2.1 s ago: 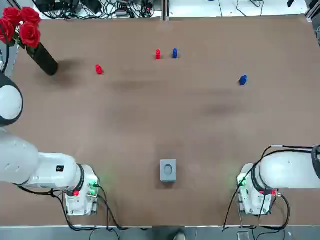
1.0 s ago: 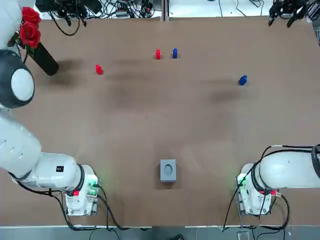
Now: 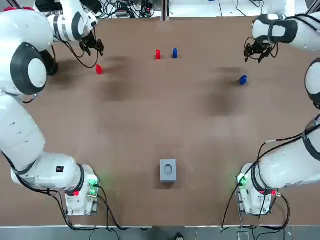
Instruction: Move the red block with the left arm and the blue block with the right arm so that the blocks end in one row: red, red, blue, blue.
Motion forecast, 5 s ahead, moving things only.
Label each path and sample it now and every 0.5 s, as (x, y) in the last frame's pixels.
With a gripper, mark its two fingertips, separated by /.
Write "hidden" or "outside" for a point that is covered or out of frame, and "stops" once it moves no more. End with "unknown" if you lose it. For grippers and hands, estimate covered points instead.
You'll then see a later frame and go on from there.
red block: (99, 70) (99, 70) (99, 70) (99, 70) (100, 69) (105, 66) (112, 63) (119, 60) (125, 58) (130, 56) (135, 55)
blue block: (243, 80) (243, 80) (243, 80) (243, 80) (243, 80) (242, 79) (237, 76) (233, 73) (228, 70) (222, 67) (214, 64)
left gripper: (90, 56)/(102, 56) (92, 61)/(102, 61) (95, 67)/(101, 66) (96, 68)/(101, 67) (97, 68)/(102, 67) (102, 64)/(107, 63) (109, 62)/(114, 60) (116, 59)/(121, 57) (122, 56)/(127, 55) (126, 54)/(131, 53) (132, 53)/(137, 52)
right gripper: (246, 61)/(259, 63) (244, 68)/(256, 69) (242, 74)/(253, 74) (241, 76)/(251, 77) (241, 77)/(248, 79) (240, 76)/(246, 78) (235, 73)/(241, 76) (231, 70)/(236, 73) (226, 67)/(231, 70) (219, 64)/(225, 67) (212, 60)/(218, 62)

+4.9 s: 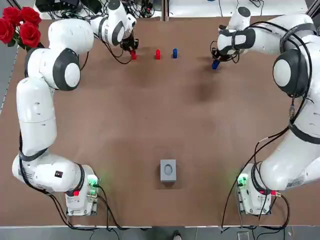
red block: (134, 55) (141, 55) (142, 55) (142, 55) (142, 54) stops
blue block: (215, 64) (210, 61) (205, 58) (199, 58) (196, 56) (194, 55) stops
left gripper: (130, 53)/(135, 52) (138, 53)/(143, 52) (139, 53)/(145, 52) (139, 53)/(145, 52) (139, 51)/(144, 50) (138, 49)/(144, 49) (136, 46)/(146, 44) (117, 26)/(131, 25) outside outside outside
right gripper: (214, 61)/(219, 63) (207, 57)/(213, 59) (202, 54)/(208, 56) (197, 54)/(203, 56) (193, 52)/(199, 54) (191, 52)/(197, 53) (191, 52)/(197, 53) (189, 55)/(196, 57) (187, 54)/(196, 57) (190, 38)/(202, 44) (226, 22)/(242, 28)

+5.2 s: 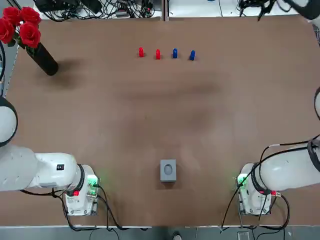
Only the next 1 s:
right gripper: (240, 16)/(258, 21) (268, 16)/(287, 17) (280, 16)/(299, 16)

